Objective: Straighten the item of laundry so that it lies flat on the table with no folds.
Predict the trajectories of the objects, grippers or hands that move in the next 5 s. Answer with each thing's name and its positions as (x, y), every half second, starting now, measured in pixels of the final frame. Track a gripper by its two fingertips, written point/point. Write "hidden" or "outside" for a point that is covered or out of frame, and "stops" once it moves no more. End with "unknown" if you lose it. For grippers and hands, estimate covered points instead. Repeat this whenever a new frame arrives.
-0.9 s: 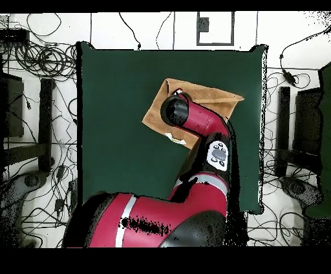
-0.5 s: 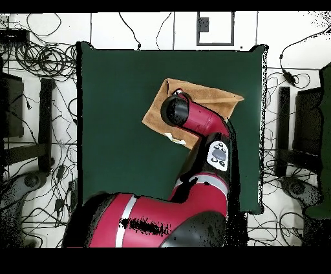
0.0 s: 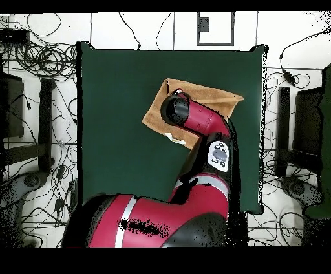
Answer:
tan towel: (190, 114) (190, 114) (190, 114) (190, 114) (190, 114) (190, 113) (190, 112) (189, 107) (189, 99) stops
gripper: (187, 98)/(187, 98) (187, 97)/(187, 97) (188, 100)/(188, 100) (187, 104)/(187, 104) (185, 104)/(185, 104) (184, 103)/(184, 103) (184, 103)/(184, 103) (184, 97)/(184, 97) (184, 84)/(184, 84) (182, 74)/(182, 74) (181, 67)/(181, 67)

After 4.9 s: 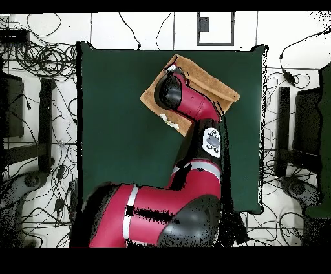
gripper: (181, 67)/(181, 67) (195, 64)/(195, 64) (211, 65)/(211, 65) (207, 72)/(207, 72) (202, 65)/(207, 72) (206, 48)/(211, 58) (204, 46)/(209, 55) (202, 47)/(207, 56) (187, 56)/(193, 65) (161, 62)/(169, 70) (161, 61)/(169, 69)

